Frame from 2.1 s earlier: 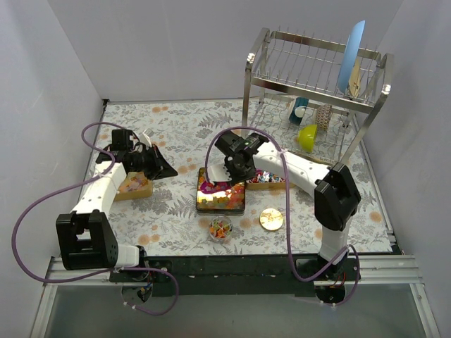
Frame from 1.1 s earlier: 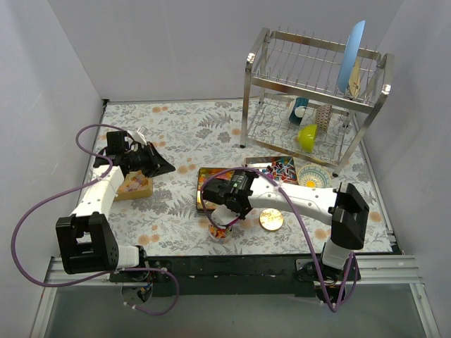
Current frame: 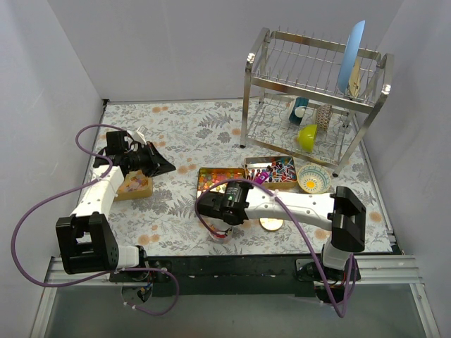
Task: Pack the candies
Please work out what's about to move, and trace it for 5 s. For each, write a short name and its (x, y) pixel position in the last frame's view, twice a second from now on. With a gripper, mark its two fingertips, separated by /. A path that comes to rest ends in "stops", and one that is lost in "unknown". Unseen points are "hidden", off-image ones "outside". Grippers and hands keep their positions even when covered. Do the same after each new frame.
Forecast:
magenta plastic scoop: (238, 204) (275, 191) (327, 200) (343, 204) (345, 203) stops
robot's left gripper: (174, 168)/(175, 167) (174, 170)/(178, 167) (175, 170)/(179, 166) (175, 163)/(180, 158) (171, 171)/(181, 162) (173, 173)/(182, 164) (175, 173)/(186, 159) (176, 174)/(186, 160) (174, 172)/(185, 159) (171, 173)/(183, 160) (171, 180)/(182, 167)
robot's right gripper: (257, 189)/(251, 184) (292, 188)/(291, 180) (342, 220)/(348, 215) (353, 221)/(361, 221) (355, 217)/(362, 217) (348, 218)/(358, 218) (343, 202)/(364, 191) (291, 220)/(285, 196) (283, 227)/(270, 207) (279, 227)/(265, 208) (274, 224)/(264, 209)

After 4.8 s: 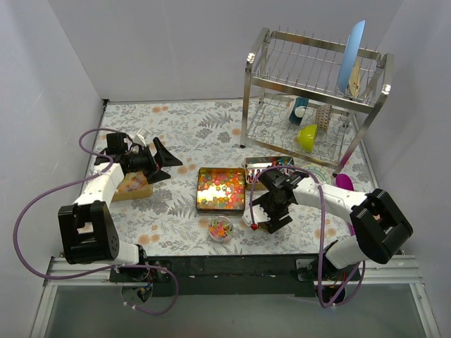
clear candy jar: (221, 229) (221, 229) (221, 229) (221, 229) (221, 229) (221, 229) (225, 229) (241, 231) (246, 231) stops
round gold lid: (266, 220) (265, 220) (263, 220) (263, 220) (265, 191) (267, 161) (269, 159) (276, 162) (275, 164) (275, 176) (265, 203)
robot's left gripper: (170, 176)/(182, 163) (171, 179)/(183, 166) (171, 180)/(183, 167) (170, 180)/(182, 167) (204, 178)/(218, 182) (197, 223)/(215, 223) (217, 226)/(233, 228) (226, 221)/(242, 228) (228, 228)/(242, 249) (233, 223)/(244, 247) (248, 222)/(256, 247)
robot's right gripper: (276, 225)/(264, 209) (276, 227)/(263, 207) (269, 228)/(255, 208) (271, 230)/(257, 211) (264, 206)/(258, 184) (268, 167)/(273, 144) (270, 171)/(277, 148) (277, 173)/(284, 151) (275, 170)/(281, 149) (276, 183)/(280, 161) (270, 218)/(263, 196)

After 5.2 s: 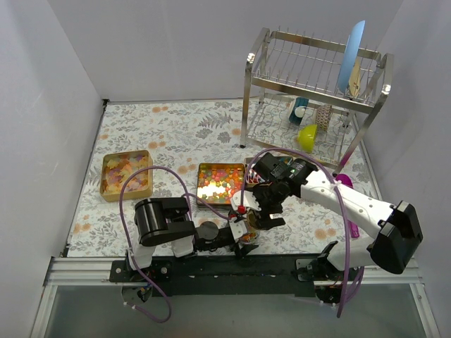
round gold lid: (258, 219) (255, 219) (250, 222) (246, 225) (246, 225) (247, 225) (250, 218) (256, 211) (261, 204) stops
robot's left gripper: (248, 221)/(257, 246) (236, 221)/(246, 245) (238, 222)/(247, 243) stops
robot's right gripper: (265, 228)/(255, 206) (261, 228)/(252, 206) (257, 231)/(247, 210) (251, 237)/(240, 215) (250, 238)/(239, 215) (252, 235)/(244, 211) (256, 227)/(250, 203) (266, 220)/(265, 198) (268, 218)/(267, 196) (263, 213)/(262, 192) (266, 213)/(265, 193)

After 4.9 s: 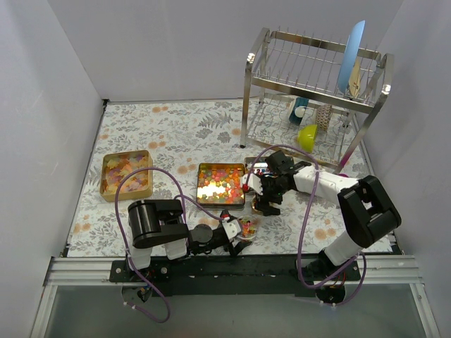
round gold lid: (260, 204) (252, 207) (250, 222) stops
robot's right gripper: (264, 214)/(263, 194) (258, 216)/(254, 194) (255, 234)/(246, 212) (253, 236)/(243, 214) (252, 236)/(243, 212) (252, 235)/(243, 211) (251, 232)/(244, 212) (244, 232)/(239, 220) (239, 229)/(238, 225) (253, 222)/(250, 210) (252, 226)/(249, 217)

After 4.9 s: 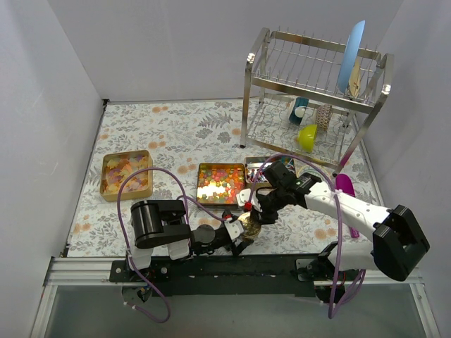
robot's right gripper: (253, 226)/(250, 217) (257, 218)/(251, 197) (259, 228)/(245, 210) (262, 233)/(247, 214) (266, 235)/(252, 214) (281, 242)/(269, 219) (259, 229)/(248, 208) (261, 234)/(247, 214) (283, 247)/(269, 225) (255, 227)/(246, 206) (258, 233)/(247, 212)

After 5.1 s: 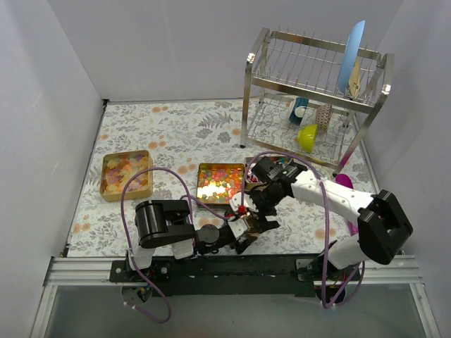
clear candy jar: (252, 226) (252, 225) (252, 225) (252, 225) (251, 223) (250, 223) (251, 223) (252, 224) (252, 224) (254, 220) (256, 218)
round gold lid: (252, 223) (251, 221) (251, 222) (252, 222) (251, 220) (250, 218) (251, 219) (252, 220) (252, 220) (254, 217) (256, 214)
robot's right gripper: (259, 233)/(248, 212) (289, 251)/(277, 230) (256, 223)/(247, 202) (260, 230)/(247, 211) (277, 243)/(265, 223) (259, 221)/(250, 201) (260, 226)/(246, 208) (263, 230)/(249, 210) (258, 231)/(250, 210) (260, 227)/(257, 205) (257, 196)/(261, 172)

